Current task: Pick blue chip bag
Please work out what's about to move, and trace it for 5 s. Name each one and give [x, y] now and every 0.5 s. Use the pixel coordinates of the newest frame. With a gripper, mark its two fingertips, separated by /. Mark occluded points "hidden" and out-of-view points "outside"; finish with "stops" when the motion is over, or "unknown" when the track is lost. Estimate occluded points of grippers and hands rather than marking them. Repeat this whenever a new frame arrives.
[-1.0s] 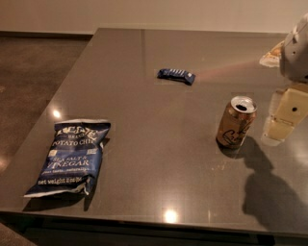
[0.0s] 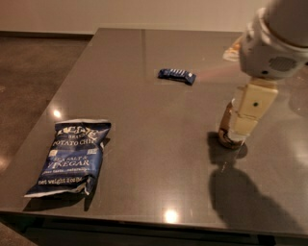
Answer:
blue chip bag: [72, 158] [72, 158] [72, 158] [72, 158] [72, 158] [72, 158] [72, 158] [74, 160] [78, 161] [85, 148] [86, 121]
robot gripper: [234, 139]/[224, 58] [199, 139]/[183, 60] [163, 138]/[142, 61] [133, 148]/[108, 76] [117, 157]/[88, 92] [110, 163]/[79, 105] [109, 168]/[76, 116] [102, 166]/[81, 137] [99, 160]/[90, 150] [100, 142]/[94, 136] [104, 115]/[98, 109]

